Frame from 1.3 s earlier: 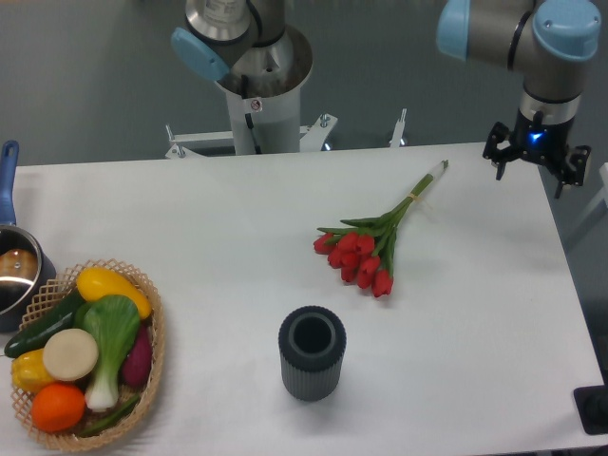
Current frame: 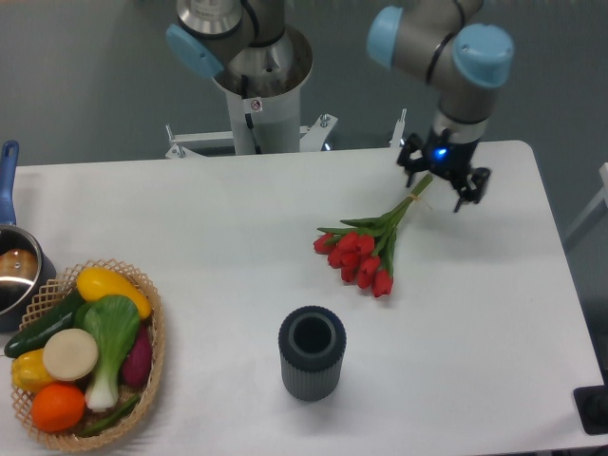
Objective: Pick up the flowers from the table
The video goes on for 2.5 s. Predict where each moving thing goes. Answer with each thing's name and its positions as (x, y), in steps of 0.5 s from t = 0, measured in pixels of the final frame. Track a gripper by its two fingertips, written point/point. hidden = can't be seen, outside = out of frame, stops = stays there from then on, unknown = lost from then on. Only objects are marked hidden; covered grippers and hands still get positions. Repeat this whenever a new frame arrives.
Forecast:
bunch of red tulips: (376, 236) (376, 236) (376, 236) (373, 232) (390, 230) (437, 229)
gripper: (455, 207)/(411, 184) (404, 218)/(365, 192) (396, 234)/(359, 207) (375, 231)/(360, 220) (383, 223)/(383, 223) (439, 210)/(439, 210)

